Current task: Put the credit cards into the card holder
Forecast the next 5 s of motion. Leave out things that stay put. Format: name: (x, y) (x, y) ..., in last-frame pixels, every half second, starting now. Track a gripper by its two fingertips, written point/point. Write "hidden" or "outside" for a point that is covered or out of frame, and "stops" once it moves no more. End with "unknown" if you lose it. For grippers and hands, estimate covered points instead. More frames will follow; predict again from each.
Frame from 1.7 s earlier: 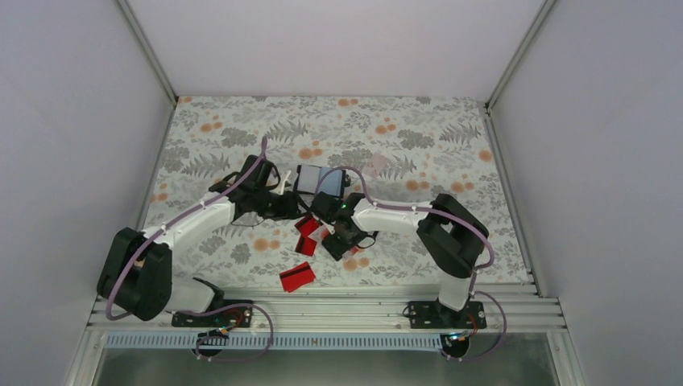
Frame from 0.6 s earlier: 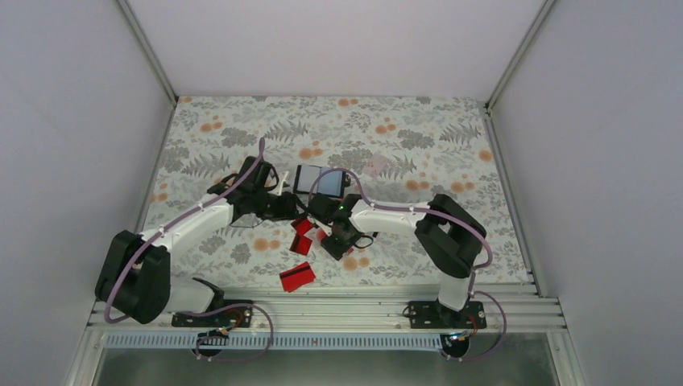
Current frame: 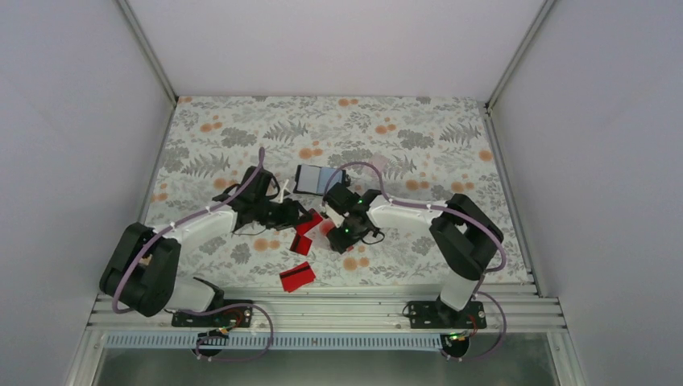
white card with red circles: (330, 230) (333, 226) (334, 224) (335, 219) (338, 206) (339, 186) (337, 167) (334, 161) (332, 158) (332, 154) (331, 141)
robot's left gripper: (302, 221)/(311, 218) (311, 226)/(318, 220) (323, 223)/(329, 218) (330, 219)/(330, 218) (333, 207)/(334, 207) (324, 174)/(324, 174) (328, 151)/(328, 151) (328, 152)/(328, 152) (327, 147)/(328, 148) (323, 146)/(329, 144) (318, 141)/(323, 137)
robot's right gripper: (334, 247)/(347, 237) (337, 243)/(350, 235) (339, 241)/(352, 233) (339, 240)/(352, 233) (339, 241)/(360, 229) (339, 198)/(362, 189) (338, 171)/(343, 168) (336, 164)/(336, 164) (332, 155)/(332, 155) (331, 151)/(331, 151) (331, 139)/(331, 139)

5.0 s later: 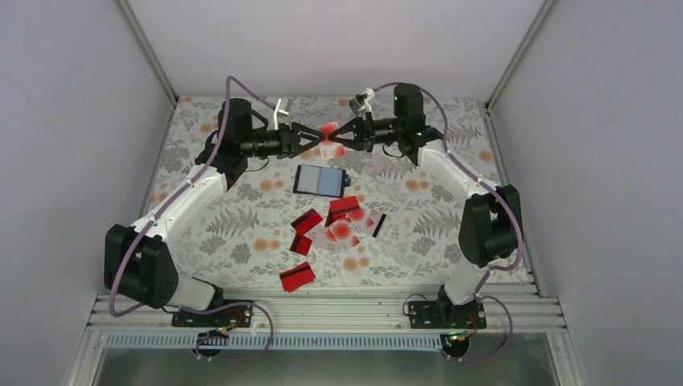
white card with red circles: (331, 140) (329, 129) (329, 126) (323, 122) (316, 144) (314, 164) (314, 168) (314, 169) (314, 170) (315, 172) (316, 176)
robot's left gripper: (318, 141)/(323, 136) (320, 134)/(323, 131) (322, 129)/(323, 128) (322, 128)/(322, 128) (311, 148)/(311, 148) (310, 168)/(311, 168) (312, 164)/(312, 164) (311, 166)/(312, 166) (311, 169)/(312, 169) (312, 171)/(312, 171) (313, 176)/(314, 176)
robot's right gripper: (330, 138)/(331, 138) (330, 125)/(330, 126) (329, 123)/(329, 124) (329, 116)/(330, 125) (340, 149)/(350, 157) (331, 171)/(342, 176) (330, 180)/(341, 184) (331, 187)/(342, 190) stops

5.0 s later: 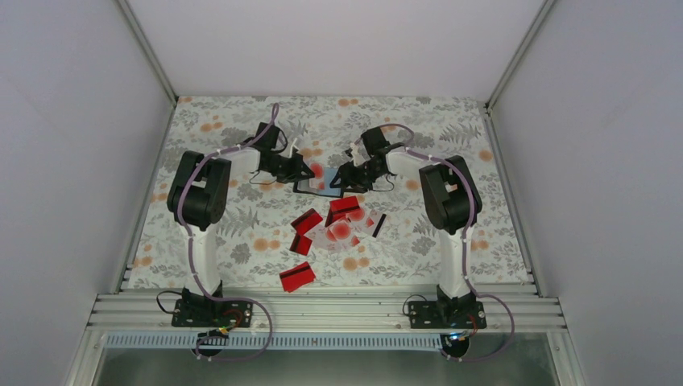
white card with red circles: (316, 176) (317, 178) (318, 179) (320, 179) (324, 178) (327, 177) (329, 178) stops
robot's left gripper: (313, 176)/(314, 176) (313, 179)/(313, 178) (316, 179)/(316, 179) (316, 180)/(316, 179) (321, 180)/(322, 180) (326, 178)/(327, 178) (327, 179)/(336, 178) (327, 179)/(339, 180) (328, 179)/(341, 179) (320, 174)/(342, 173) (314, 173)/(321, 173)
robot's right gripper: (331, 187)/(342, 190) (331, 187)/(342, 190) (331, 187)/(342, 191) (331, 188)/(342, 191) (331, 188)/(342, 191) (331, 188)/(342, 191) (332, 188)/(342, 190) (333, 187)/(344, 190) (336, 186)/(347, 190) (340, 176)/(350, 182) (333, 166)/(342, 173)

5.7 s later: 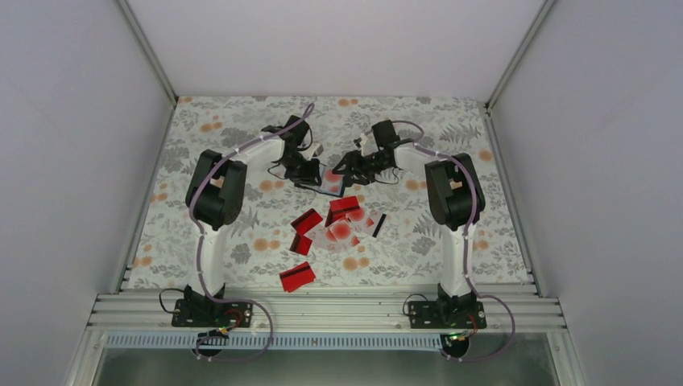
robot's left gripper: (315, 184)/(320, 184) (317, 187)/(319, 187) (317, 186)/(319, 186) (318, 184)/(319, 184) (317, 180)/(320, 180) (319, 182)/(321, 182) (319, 183)/(322, 184) (319, 183)/(322, 183) (319, 183)/(322, 183) (320, 182)/(323, 182) (304, 177)/(306, 176)
robot's right gripper: (333, 172)/(343, 180) (332, 174)/(343, 182) (331, 172)/(341, 179) (332, 174)/(343, 181) (332, 175)/(344, 181) (332, 175)/(344, 181) (332, 175)/(343, 181) (329, 172)/(340, 178) (329, 172)/(340, 178) (324, 170)/(334, 176) (312, 169)/(321, 174)

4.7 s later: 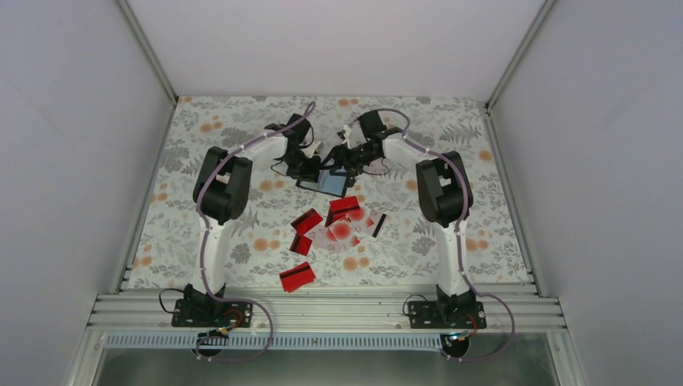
robot's left gripper: (317, 181)/(320, 181) (290, 175)/(292, 175) (279, 178)/(286, 178) (286, 197)/(304, 204) (283, 209)/(303, 213) (276, 209)/(297, 212) (278, 217)/(298, 220) (278, 217)/(299, 221) (279, 217)/(299, 221) (292, 224)/(306, 226) (314, 240)/(321, 241)
robot's right gripper: (320, 168)/(330, 174) (307, 165)/(316, 171) (315, 162)/(326, 165) (348, 178)/(367, 177) (347, 201)/(374, 194) (341, 244)/(367, 231) (336, 246)/(359, 233) (334, 244)/(353, 232) (338, 242)/(353, 234) (335, 244)/(349, 236) (335, 243)/(351, 239)

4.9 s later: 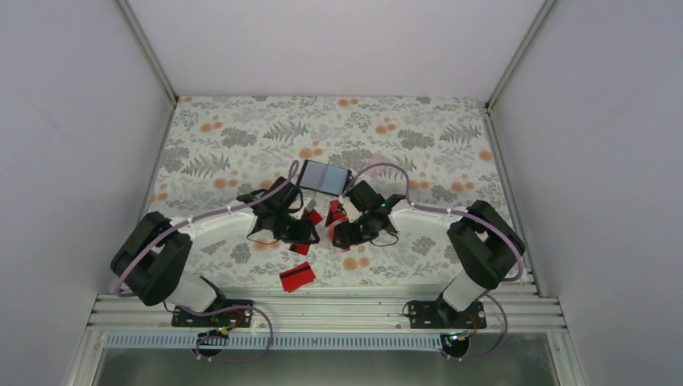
robot's left gripper: (309, 239)/(318, 240) (328, 242)/(332, 243) (331, 242)/(332, 242) (335, 242)/(336, 242) (328, 242)/(328, 242) (331, 236)/(332, 237) (332, 237)/(332, 237) (331, 238)/(332, 238) (326, 232)/(327, 232) (318, 208)/(327, 212) (305, 197)/(326, 208)
robot's right gripper: (334, 243)/(351, 238) (339, 240)/(353, 239) (340, 237)/(350, 241) (337, 228)/(345, 233) (344, 228)/(358, 230) (337, 232)/(352, 234) (335, 230)/(349, 235) (328, 225)/(339, 231) (334, 206)/(349, 209) (352, 199)/(377, 196) (349, 206)/(372, 205)

